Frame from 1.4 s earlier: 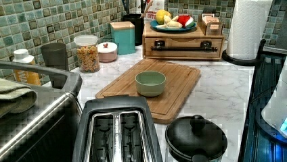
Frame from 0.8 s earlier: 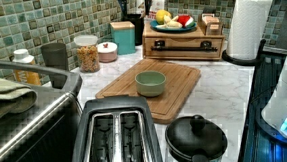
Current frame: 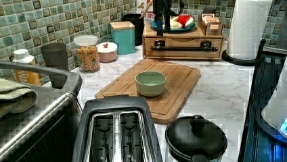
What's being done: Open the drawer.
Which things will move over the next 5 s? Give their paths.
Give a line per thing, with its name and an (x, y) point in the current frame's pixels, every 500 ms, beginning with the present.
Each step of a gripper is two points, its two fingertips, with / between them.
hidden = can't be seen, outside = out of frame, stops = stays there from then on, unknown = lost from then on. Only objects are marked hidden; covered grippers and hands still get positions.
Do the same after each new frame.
black robot gripper: (160, 35)/(168, 29) (175, 41)/(177, 32) (184, 43)/(185, 33) (184, 42)/(186, 33) (187, 52)/(188, 41) (187, 59)/(188, 48) (186, 59)/(187, 48) (184, 58)/(186, 49) (182, 58)/(184, 50) (180, 60)/(182, 51) (178, 62)/(180, 53)

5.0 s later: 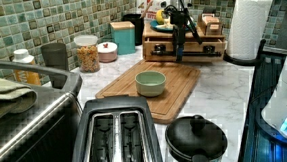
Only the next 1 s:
wooden drawer with black handle: (184, 47) (185, 50) (187, 55)
black robot gripper: (178, 62)/(180, 53) (173, 66)/(174, 57) (168, 72)/(170, 63)

